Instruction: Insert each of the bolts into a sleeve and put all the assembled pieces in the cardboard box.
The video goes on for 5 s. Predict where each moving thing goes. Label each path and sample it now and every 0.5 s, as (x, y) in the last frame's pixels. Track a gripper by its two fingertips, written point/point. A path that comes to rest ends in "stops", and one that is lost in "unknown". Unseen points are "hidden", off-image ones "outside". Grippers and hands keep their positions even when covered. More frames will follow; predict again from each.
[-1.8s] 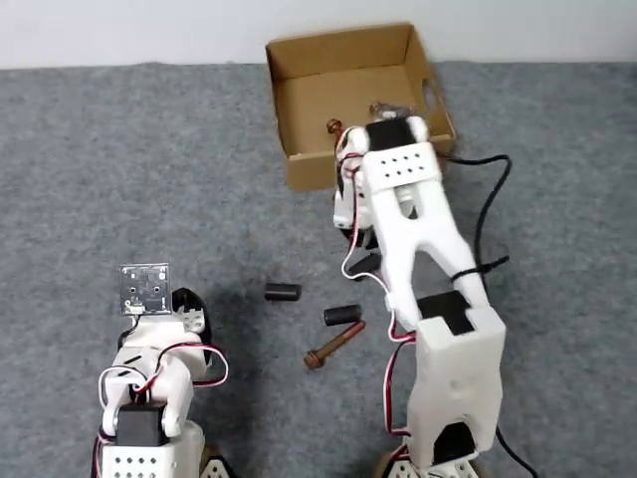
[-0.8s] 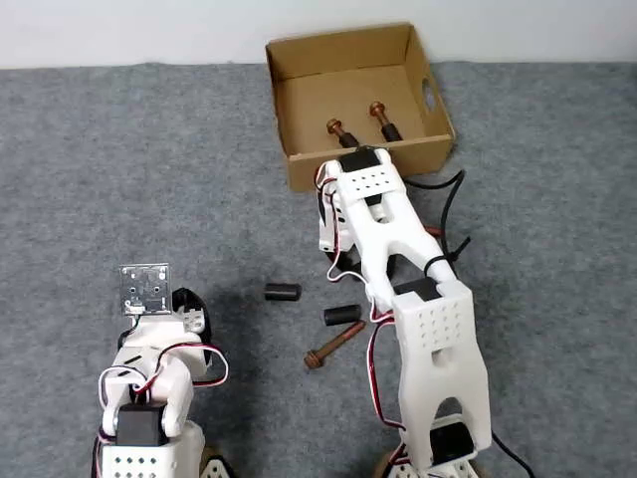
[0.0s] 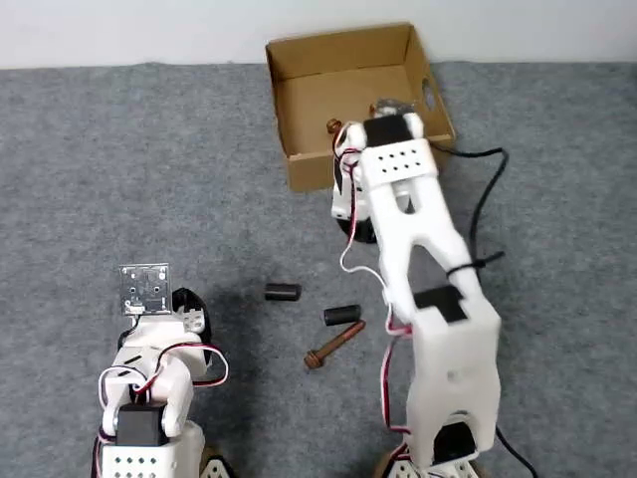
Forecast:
black sleeve: hidden hidden (457, 298) (457, 304) (458, 313) (465, 315) (465, 315) (464, 314) (459, 314) stops
copper bolt: hidden hidden (356, 214) (356, 214) (356, 214) (356, 214) (356, 214) (350, 218) (326, 221) (330, 158) (302, 121)
left gripper: (177, 292)/(185, 291) (183, 292)/(191, 291) (189, 292)/(197, 291) (209, 277)/(220, 276) (248, 245)/(265, 244) (314, 197)/(336, 196) (329, 206)/(352, 199) (336, 215)/(357, 205) (318, 212)/(332, 209) (322, 145)/(337, 144) (295, 112)/(310, 113)
right gripper: (362, 241)/(380, 238) (395, 263)/(417, 263) (428, 286)/(453, 288) (440, 302)/(467, 308) (441, 311)/(468, 323) (447, 311)/(475, 325) (447, 311)/(475, 325) (446, 311)/(474, 324) (442, 312)/(469, 324) stops

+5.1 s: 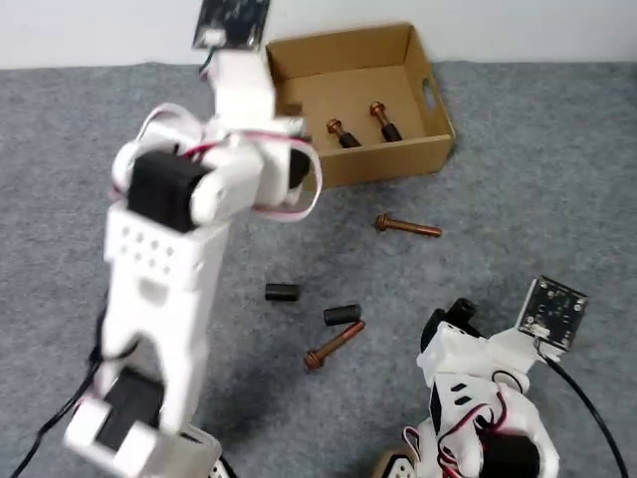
black sleeve: (458, 314) (433, 314) (371, 311) (320, 321) (311, 320) (307, 320) (308, 321) (307, 321) (328, 312) (382, 284) (436, 257)
copper bolt: (290, 137) (246, 211) (234, 257) (268, 285) (278, 277) (288, 275) (294, 288) (297, 307) (324, 305) (381, 277) (439, 248)
left gripper: (283, 128)/(298, 129) (238, 211)/(255, 213) (225, 257)/(242, 260) (256, 276)/(273, 280) (265, 268)/(282, 271) (275, 266)/(292, 270) (283, 282)/(301, 289) (287, 302)/(310, 314) (273, 306)/(296, 318) (227, 298)/(244, 303) (181, 290)/(191, 289)
right gripper: (440, 312)/(468, 324) (416, 316)/(443, 321) (357, 320)/(382, 314) (311, 333)/(332, 314) (301, 331)/(323, 312) (297, 330)/(317, 311) (299, 332)/(318, 311) (298, 332)/(318, 311) (317, 318)/(339, 302) (367, 285)/(394, 279) (418, 252)/(449, 256)

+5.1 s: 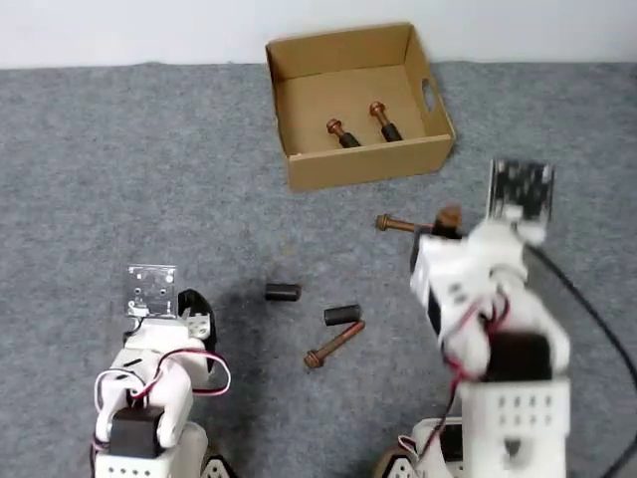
black sleeve: (443, 234) hidden (372, 96) hidden hidden hidden hidden hidden hidden hidden (376, 130)
copper bolt: (446, 225) (429, 136) (382, 100) (364, 122) hidden (375, 129) (375, 129) hidden hidden hidden (375, 129)
left gripper: (185, 293)/(193, 292) (189, 296)/(198, 295) (193, 299)/(201, 299) (185, 298)/(192, 298) (181, 298)/(189, 298) (160, 291)/(168, 291) (148, 289)/(156, 289) (148, 289)/(156, 289) (143, 289)/(151, 289) (138, 289)/(146, 289) (134, 290)/(142, 290)
right gripper: (422, 230)/(455, 235) (409, 141)/(437, 143) (368, 105)/(393, 103) (355, 127)/(379, 121) (353, 132)/(391, 124) (358, 140)/(400, 132) (367, 194)/(406, 189) (358, 248)/(395, 237) (329, 270)/(356, 252) (299, 292)/(318, 268) (277, 310)/(288, 282)

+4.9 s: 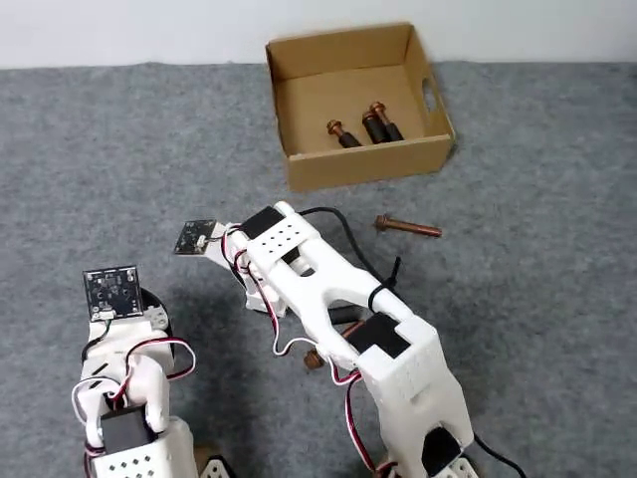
black sleeve: hidden hidden (320, 270) hidden hidden hidden (490, 319) stops
copper bolt: (333, 345) (333, 345) (333, 345) (333, 345) (333, 345) (333, 345) (333, 345) (333, 345) (334, 344) (330, 338) (300, 309)
left gripper: (134, 290)/(142, 290) (134, 290)/(142, 290) (137, 289)/(145, 289) (141, 289)/(149, 288) (192, 278)/(200, 278) (231, 291)/(244, 299) (271, 305)/(288, 320) (299, 317)/(317, 338) (320, 328)/(337, 351) (317, 327)/(331, 344) (291, 305)/(303, 311)
right gripper: (276, 310)/(287, 280) (280, 311)/(292, 291) (311, 279)/(328, 267) (393, 295)/(413, 291) (472, 309)/(497, 315) (471, 312)/(499, 320) (470, 316)/(501, 326) stops

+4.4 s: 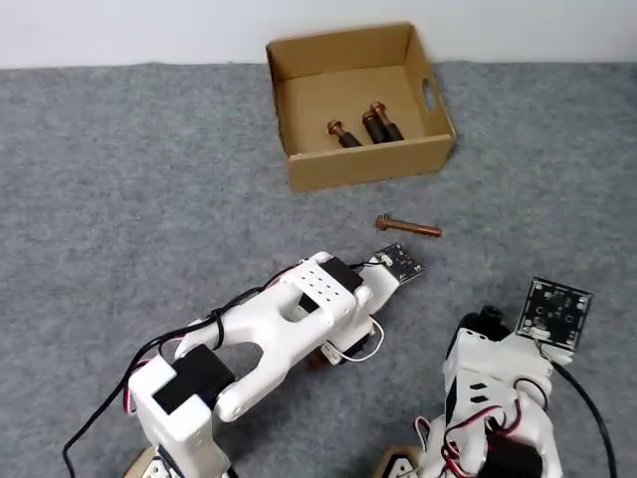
black sleeve: (490, 319) (490, 319) (490, 319) (490, 319) (490, 319) (490, 319) (488, 319) (488, 319) (488, 319) (488, 318) (452, 311)
copper bolt: (335, 344) (306, 314) (277, 285) (248, 256) (254, 260) (256, 261) (256, 262) hidden hidden hidden (256, 282)
left gripper: (322, 332)/(336, 351) (296, 309)/(309, 318) (270, 286)/(281, 285) (244, 264)/(253, 252) (238, 270)/(271, 254) (237, 247)/(250, 272) (248, 246)/(248, 273) (257, 249)/(256, 271) (265, 252)/(264, 268) (274, 252)/(278, 264) (263, 254)/(276, 261)
right gripper: (470, 317)/(502, 327) (470, 317)/(502, 327) (470, 317)/(502, 327) (470, 317)/(502, 327) (470, 317)/(502, 327) (470, 317)/(502, 327) (469, 317)/(501, 327) (469, 317)/(501, 327) (469, 317)/(501, 327) (469, 316)/(501, 326) (435, 311)/(466, 315)

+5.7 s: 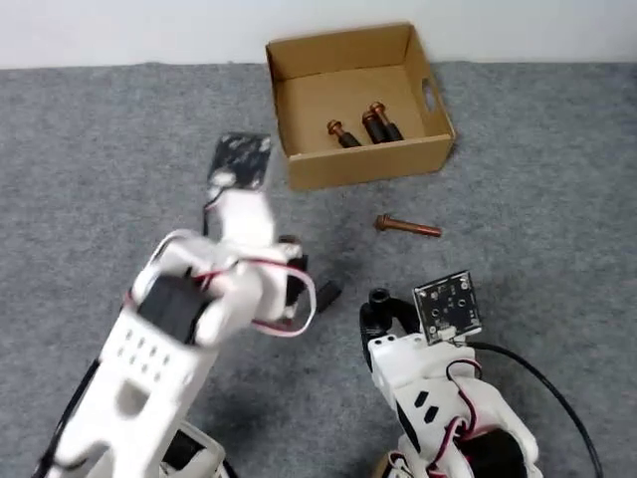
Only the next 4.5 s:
black sleeve: (379, 303) (353, 315) (343, 304) (334, 308) (324, 312) (319, 316) (319, 316) (354, 298) (415, 271) (443, 204)
copper bolt: (288, 278) (275, 275) (267, 273) (275, 277) (283, 280) (296, 294) (313, 310) (352, 291) (416, 261) (437, 206)
left gripper: (282, 256)/(301, 259) (256, 258)/(277, 259) (247, 259)/(269, 258) (255, 261)/(277, 261) (263, 262)/(285, 263) (280, 283)/(310, 293) (294, 309)/(337, 334) (250, 295)/(279, 312) (201, 285)/(209, 286) (191, 304)/(199, 305)
right gripper: (365, 309)/(392, 302) (340, 323)/(365, 311) (330, 312)/(355, 296) (320, 316)/(344, 298) (309, 320)/(334, 299) (305, 324)/(329, 301) (307, 326)/(331, 299) (341, 305)/(366, 282) (400, 269)/(431, 263) (422, 202)/(457, 203)

